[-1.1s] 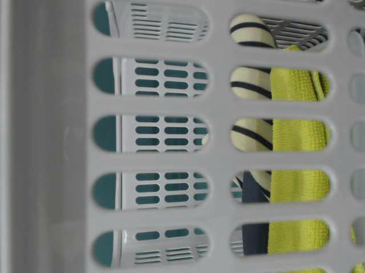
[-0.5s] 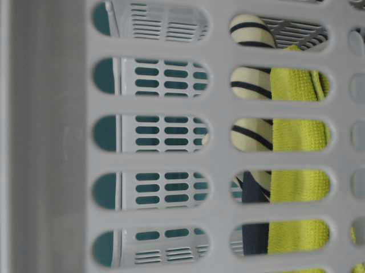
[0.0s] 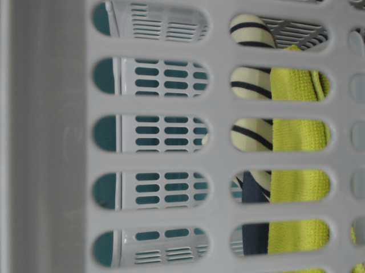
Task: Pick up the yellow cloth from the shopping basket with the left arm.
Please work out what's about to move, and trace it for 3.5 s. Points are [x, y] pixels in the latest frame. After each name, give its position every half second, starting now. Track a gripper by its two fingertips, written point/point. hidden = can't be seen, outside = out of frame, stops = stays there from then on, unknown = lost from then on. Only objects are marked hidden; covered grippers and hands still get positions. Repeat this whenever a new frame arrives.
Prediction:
yellow cloth: [305, 165] [306, 168] [304, 169] [172, 153] hidden [70, 152] [72, 152] [73, 152]
black robot gripper: outside outside [317, 161]/[328, 177] [168, 154]/[172, 162] outside [54, 149]/[56, 157] [57, 149]/[58, 157] [58, 149]/[60, 157]

